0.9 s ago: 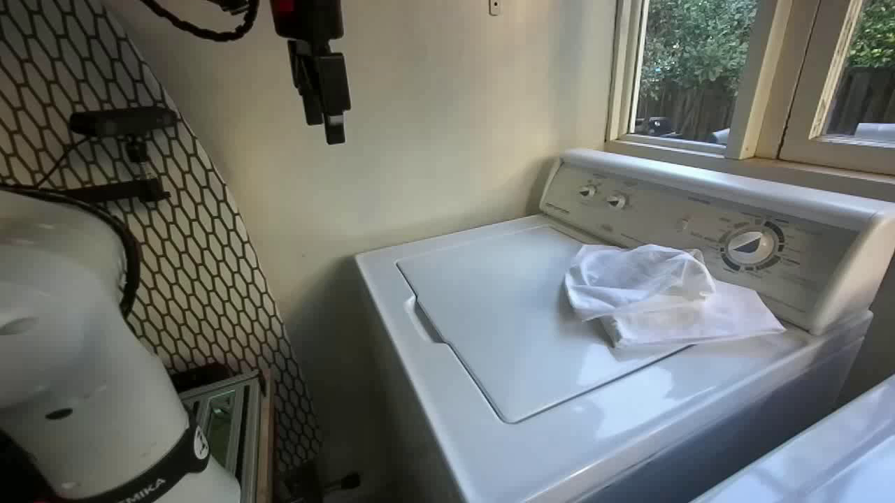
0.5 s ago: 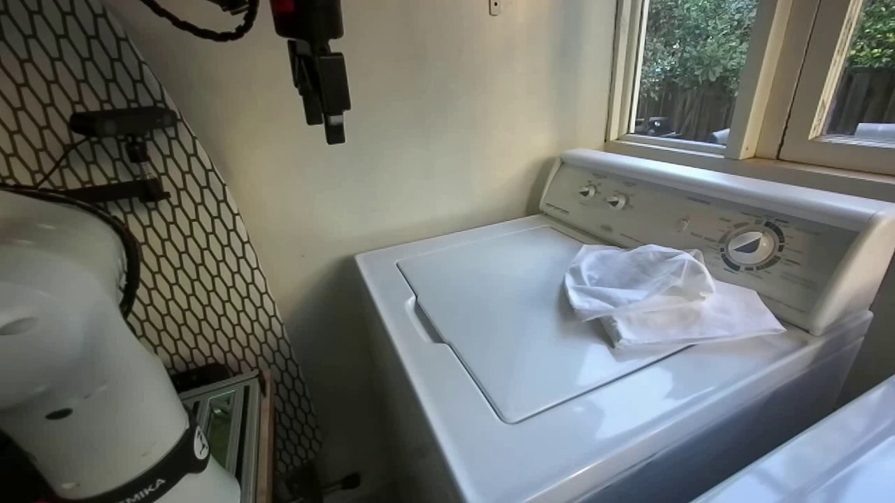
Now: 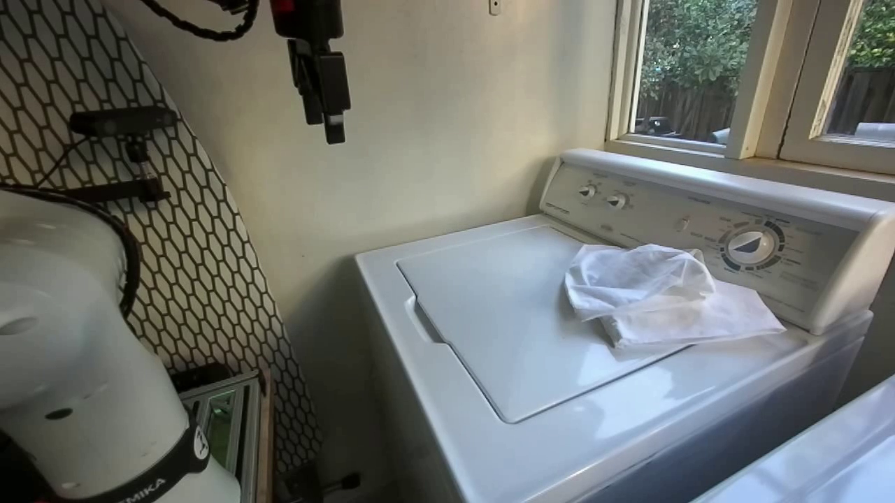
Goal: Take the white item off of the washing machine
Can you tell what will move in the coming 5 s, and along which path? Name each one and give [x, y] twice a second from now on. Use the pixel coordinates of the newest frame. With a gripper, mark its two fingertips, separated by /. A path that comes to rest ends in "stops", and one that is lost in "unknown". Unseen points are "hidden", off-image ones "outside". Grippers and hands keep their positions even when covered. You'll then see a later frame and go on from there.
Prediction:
white cloth: [664, 298] [664, 298] [664, 298] [664, 298] [664, 298] [664, 298] [667, 298] [674, 303] [674, 317] [728, 324] [785, 361]
gripper: [338, 144]/[318, 127] [382, 164]/[363, 149] [457, 230]/[440, 211] [542, 240]/[519, 219] [579, 244]/[553, 224] [623, 254]/[596, 232] [658, 276]/[631, 257] [666, 281]/[656, 274] [670, 292]/[669, 291] [720, 249]/[720, 249] [874, 240]/[874, 240]

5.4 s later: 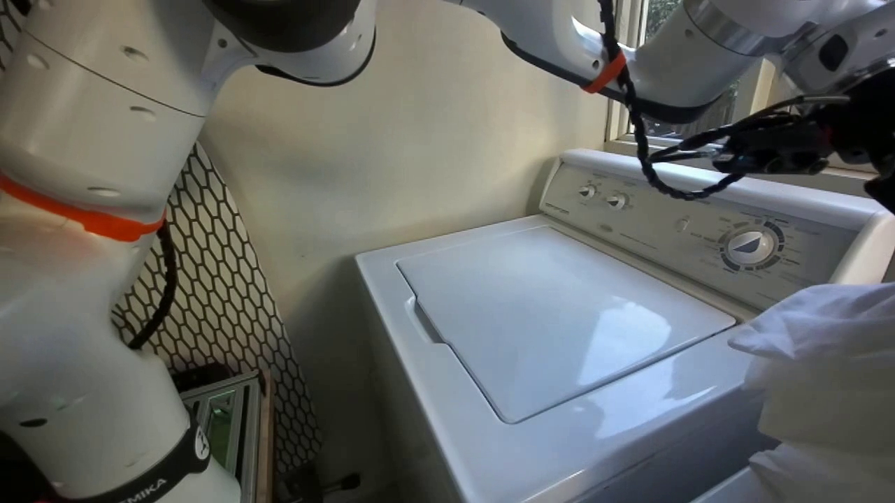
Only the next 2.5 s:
white cloth: [831, 393] [860, 423] [856, 446] stops
gripper: outside outside outside outside [793, 87]/[802, 61] [705, 100]/[703, 72]

